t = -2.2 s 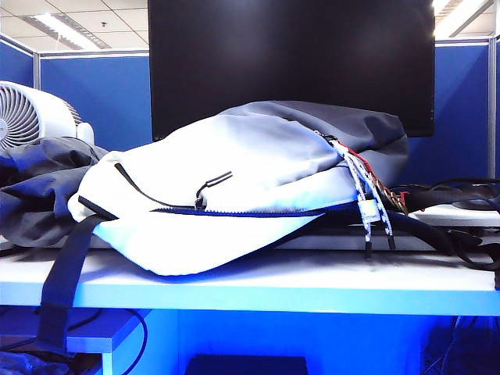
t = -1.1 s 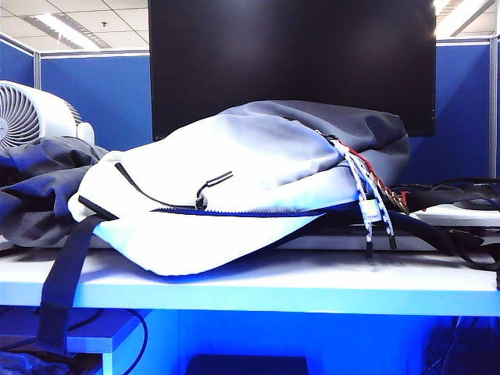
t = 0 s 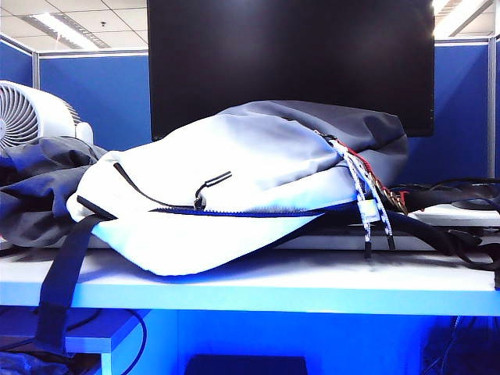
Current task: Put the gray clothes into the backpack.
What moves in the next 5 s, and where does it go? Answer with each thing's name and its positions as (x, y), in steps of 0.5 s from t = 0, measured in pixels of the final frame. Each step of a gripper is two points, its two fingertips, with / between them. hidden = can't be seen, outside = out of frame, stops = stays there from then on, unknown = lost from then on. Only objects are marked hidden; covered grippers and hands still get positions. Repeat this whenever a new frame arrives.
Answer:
white and gray backpack: (238, 187) (238, 187) (238, 187) (238, 187) (238, 187) (238, 187) (238, 187) (238, 187) (238, 186) (237, 169) (238, 163)
right gripper: outside outside (214, 122)/(263, 136) (155, 152)/(202, 144) (103, 159)/(144, 159) (95, 179)/(126, 189) (92, 195)/(113, 212) (113, 188)/(123, 199) (128, 173)/(135, 181) (178, 78)/(185, 86) (209, 46)/(215, 52)

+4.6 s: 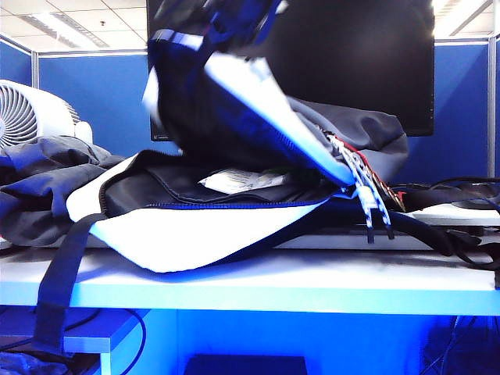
white and gray backpack: (237, 166) (238, 163) (239, 160) (240, 158) (244, 154) (248, 152) (250, 150) (253, 148) stops
gray clothes: (48, 191) (48, 191) (48, 192) (49, 194) (52, 194) (81, 127) (111, 96) (136, 112) (160, 147) (175, 153) (180, 158)
left gripper: outside (4, 133)/(22, 129) (26, 148)/(47, 145) (60, 172)/(86, 170) (97, 169)/(105, 172) outside outside outside (262, 97)/(257, 105) (259, 71)/(275, 66) (211, 39)/(226, 46)
right gripper: (187, 59)/(194, 67) (213, 43)/(219, 49) (228, 33)/(233, 39) (235, 27)/(240, 32) (247, 12)/(252, 18) (263, 5)/(268, 10) outside outside outside outside outside

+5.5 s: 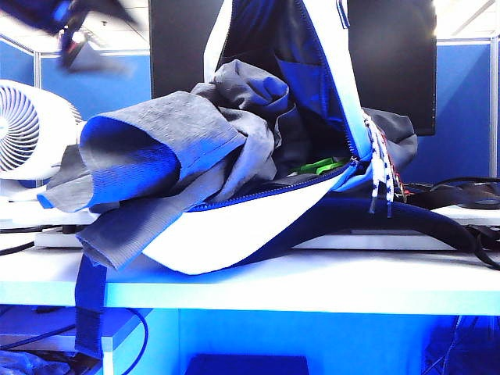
white and gray backpack: (255, 148) (255, 148) (255, 148) (255, 148) (256, 147) (265, 145) (275, 145) (273, 147) (269, 150) (265, 163) (267, 182)
gray clothes: (180, 159) (180, 159) (181, 159) (182, 157) (193, 143) (223, 128) (237, 143) (228, 148) (205, 160) (189, 185) (182, 207)
left gripper: (137, 25)/(127, 73) (100, 105)/(63, 137) (95, 131)/(63, 153) (116, 140)/(106, 149) (166, 94)/(162, 100) (242, 87)/(239, 94) (260, 119)/(259, 129) (221, 66)/(231, 88) (94, 16)/(98, 44) outside outside
right gripper: outside outside outside outside outside outside outside outside outside (158, 54)/(172, 57) (135, 129)/(169, 134)

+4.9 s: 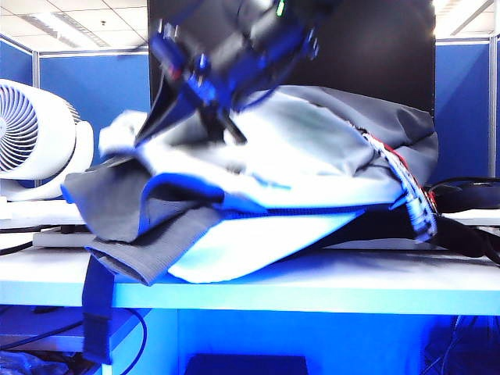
right gripper: (135, 146)/(172, 144) (135, 67)/(159, 99) (171, 41)/(175, 49) outside outside outside outside outside outside outside outside

